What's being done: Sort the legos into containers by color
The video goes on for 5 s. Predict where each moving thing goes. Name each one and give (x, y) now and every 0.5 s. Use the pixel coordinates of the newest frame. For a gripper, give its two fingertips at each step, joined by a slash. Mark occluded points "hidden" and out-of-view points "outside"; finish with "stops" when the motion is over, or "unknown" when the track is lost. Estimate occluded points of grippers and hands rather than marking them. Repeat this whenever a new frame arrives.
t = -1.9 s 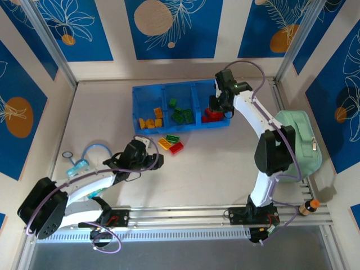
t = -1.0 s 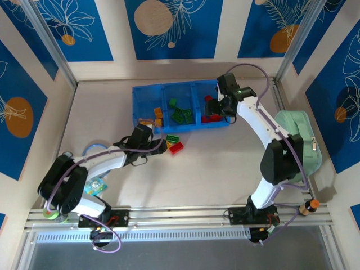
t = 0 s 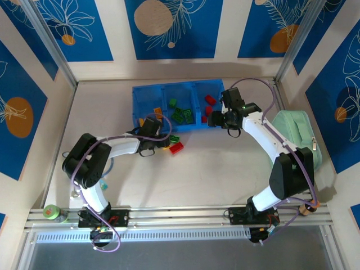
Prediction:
long yellow lego brick: (164, 144) (161, 146) hidden (146, 120) hidden hidden (146, 120) stops
green lego brick: (173, 139) (173, 139) (173, 139) (173, 139) (173, 139) (173, 139) (173, 140) (173, 142) (173, 144) (173, 146) hidden
robot's left gripper: (159, 143)/(166, 141) (156, 145)/(160, 144) (147, 116)/(151, 115) (140, 112)/(152, 110) (140, 126)/(153, 125) (140, 143)/(153, 142) (137, 148)/(150, 147) stops
robot's right gripper: (213, 122)/(227, 124) (212, 125)/(226, 126) (208, 135)/(221, 136) (201, 142)/(214, 142) (186, 141)/(199, 140) (172, 138)/(185, 136) (168, 140)/(179, 137) (170, 143)/(176, 142) (167, 148)/(176, 145) (164, 146)/(174, 142) (169, 148)/(174, 145)

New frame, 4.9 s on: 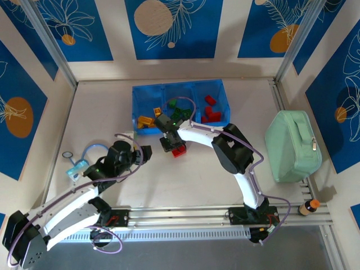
long red lego brick: (179, 151) (179, 151) (179, 151) (179, 151) (179, 151) (180, 153) (181, 154) hidden hidden (215, 115) (216, 116)
robot's left gripper: (136, 147)/(149, 147) (136, 147)/(148, 148) (139, 149)/(151, 150) (144, 148)/(157, 151) (165, 147)/(178, 153) (174, 147)/(186, 154) (179, 151)/(184, 154) (188, 138)/(193, 142) (202, 117)/(208, 120) (209, 103)/(215, 106) (207, 98)/(215, 101)
robot's right gripper: (169, 148)/(174, 145) (174, 135)/(179, 133) (181, 113)/(186, 112) (180, 116)/(192, 114) (197, 120)/(210, 120) (208, 133)/(221, 134) (220, 138)/(233, 141) (225, 148)/(238, 152) (225, 151)/(238, 155) (226, 154)/(239, 158) (227, 154)/(239, 158)

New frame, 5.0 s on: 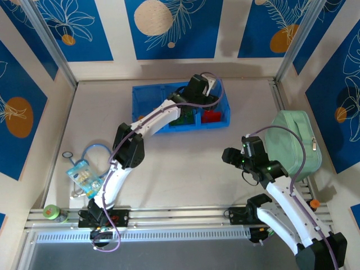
robot's left gripper: (207, 98)/(215, 101) (197, 100)/(210, 106) (163, 109)/(179, 117) (111, 134)/(133, 136) (98, 141)/(121, 140) (90, 151)/(113, 147) (86, 152)/(108, 146) (86, 149)/(108, 143) (88, 145)/(109, 140) (89, 142)/(110, 137) (88, 140)/(109, 134)
robot's right gripper: (227, 154)/(239, 158) (226, 152)/(239, 156) (224, 137)/(245, 139) (232, 144)/(253, 146) (237, 147)/(259, 150) (240, 149)/(261, 153) (241, 143)/(262, 148) (240, 139)/(260, 144) (237, 134)/(258, 137) (234, 129)/(254, 131) (229, 128)/(249, 128)

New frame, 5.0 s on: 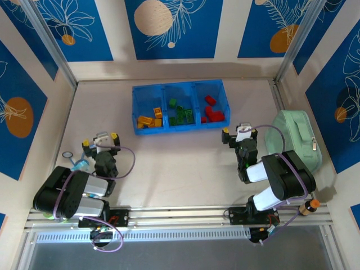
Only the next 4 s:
robot's left gripper: (88, 140)/(109, 134) (91, 139)/(112, 134) (101, 134)/(121, 133) (105, 130)/(125, 131) (103, 127)/(123, 127) stops

